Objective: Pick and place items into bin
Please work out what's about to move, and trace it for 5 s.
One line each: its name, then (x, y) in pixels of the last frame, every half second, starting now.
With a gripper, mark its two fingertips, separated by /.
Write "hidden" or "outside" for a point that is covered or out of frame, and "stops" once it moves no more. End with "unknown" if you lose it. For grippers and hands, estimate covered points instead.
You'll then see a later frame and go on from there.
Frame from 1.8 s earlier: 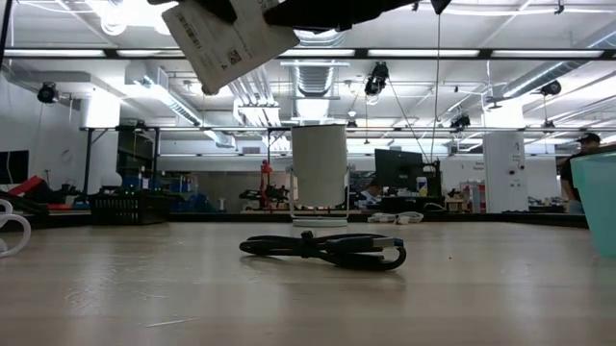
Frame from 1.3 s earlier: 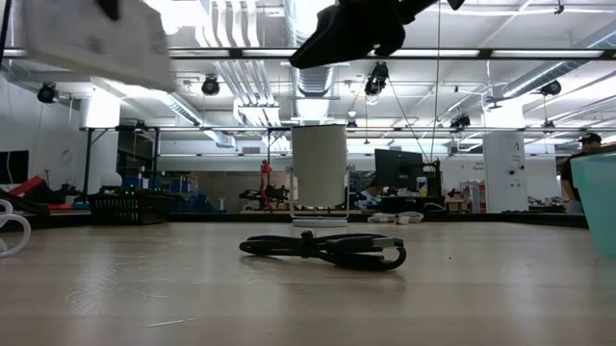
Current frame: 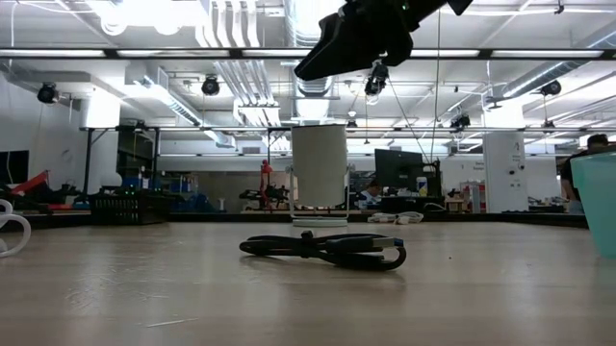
white coiled cable: (6, 229) (6, 229) (6, 229) (6, 229) (6, 229) (6, 229) (6, 229) (6, 229) (7, 229) (28, 219) (53, 208)
robot's left gripper: outside outside outside outside outside outside (38, 104)/(7, 103) (5, 159)/outside outside (25, 244)/outside (33, 248)/(27, 250)
robot's right gripper: (301, 76)/(297, 75) (302, 77)/(297, 75) (301, 76)/(297, 75) (301, 76)/(297, 75) (301, 76)/(297, 74) (303, 79)/(299, 77) (319, 96)/(314, 94) (324, 100)/(321, 97) stops

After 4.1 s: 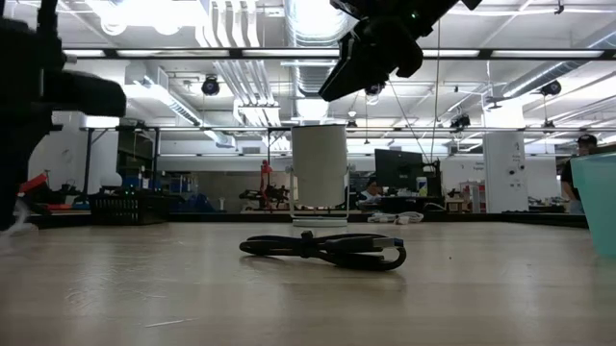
white coiled cable: (8, 229) (33, 217) (58, 205) (172, 88) (250, 41) (282, 32) (305, 28) (331, 27) (368, 38) (398, 46) hidden
robot's left gripper: outside (22, 247)/outside (29, 234)/(26, 235) (171, 95)/(170, 95) (258, 44)/(258, 45) (295, 48)/(295, 48) (312, 45)/(312, 45) (328, 25)/(328, 25) (331, 22)/(330, 24) (317, 16)/(312, 23) (315, 19)/(311, 27)
robot's right gripper: (324, 99)/(321, 97) (324, 99)/(321, 97) (329, 95)/(327, 93) (386, 1)/(373, 10) outside outside outside outside outside (432, 10)/(431, 11) outside

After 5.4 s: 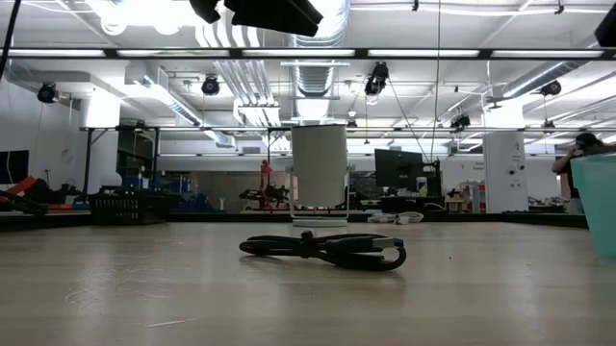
black bundled USB cable: (323, 251) (323, 251) (323, 251) (323, 251) (332, 229) (373, 121) (403, 51) (415, 37) (417, 33) (442, 31) (568, 37)
robot's left gripper: (315, 19)/(311, 27) (307, 32)/(302, 41) (292, 100)/(265, 98) (288, 218)/(253, 225) (279, 240)/(271, 241) (301, 179)/(300, 179) (359, 66)/(359, 66) (367, 64)/(367, 64) (371, 59)/(371, 59) (373, 57)/(373, 56) (345, 57)/(338, 52)
robot's right gripper: outside outside outside outside outside outside/(479, 1) (485, 24)/(463, 34) (462, 19)/(434, 28) (447, 18)/(433, 23) (440, 17)/(439, 18) (594, 22)/(590, 24)

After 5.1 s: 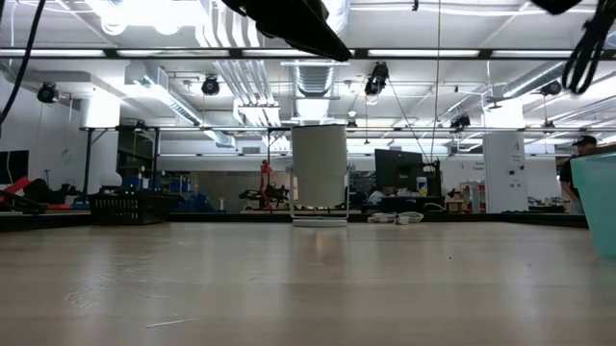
robot's left gripper: (342, 54)/(335, 48) (333, 63)/(324, 57) (323, 58)/(313, 53) (280, 62)/(268, 54) (243, 45)/(234, 36) (224, 44)/(218, 33) (221, 53)/(215, 44) stops
robot's right gripper: outside outside outside (529, 74)/(515, 82) (415, 121)/(414, 123) (406, 172)/(407, 170) (399, 201)/(398, 198) (403, 210)/(402, 206) (417, 215)/(417, 213) (413, 214)/(413, 213) (419, 216)/(419, 216)

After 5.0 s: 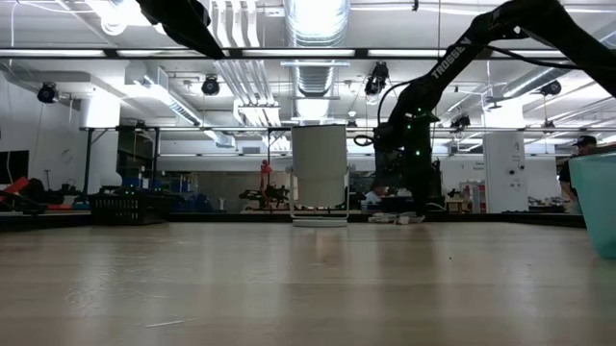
white bundled cable: (397, 217) (408, 206) (421, 142) (513, 79) (584, 55) hidden hidden hidden hidden hidden hidden
robot's left gripper: (221, 54)/(215, 45) (221, 54)/(215, 45) (221, 54)/(215, 44) (221, 55)/(215, 44) (221, 55)/(216, 44) (222, 54)/(216, 43) (216, 37)/(209, 24) (174, 57)/(167, 52) (156, 68)/(156, 68) (163, 90)/(163, 90) (157, 94)/(157, 94)
robot's right gripper: (419, 216)/(419, 216) (430, 204)/(430, 204) (446, 139)/(446, 139) (581, 64)/(581, 64) outside outside (513, 13)/(492, 25) (493, 63)/(481, 67) (430, 68)/(422, 71) (399, 78)/(397, 79) (416, 88)/(414, 89)

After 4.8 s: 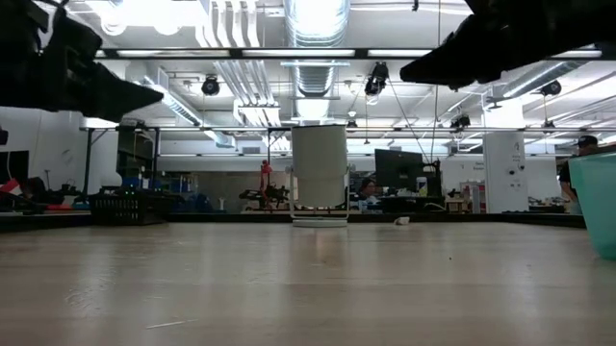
robot's left gripper: (160, 101)/(160, 101) (158, 97)/(158, 97) (156, 99)/(156, 99) (147, 97)/(147, 97) stops
robot's right gripper: (399, 76)/(398, 78) (425, 104)/(425, 104) (465, 99)/(465, 99) (483, 85)/(483, 85) (480, 99)/(480, 99) (480, 103)/(480, 103) (484, 98)/(484, 98) (497, 77)/(497, 77) stops

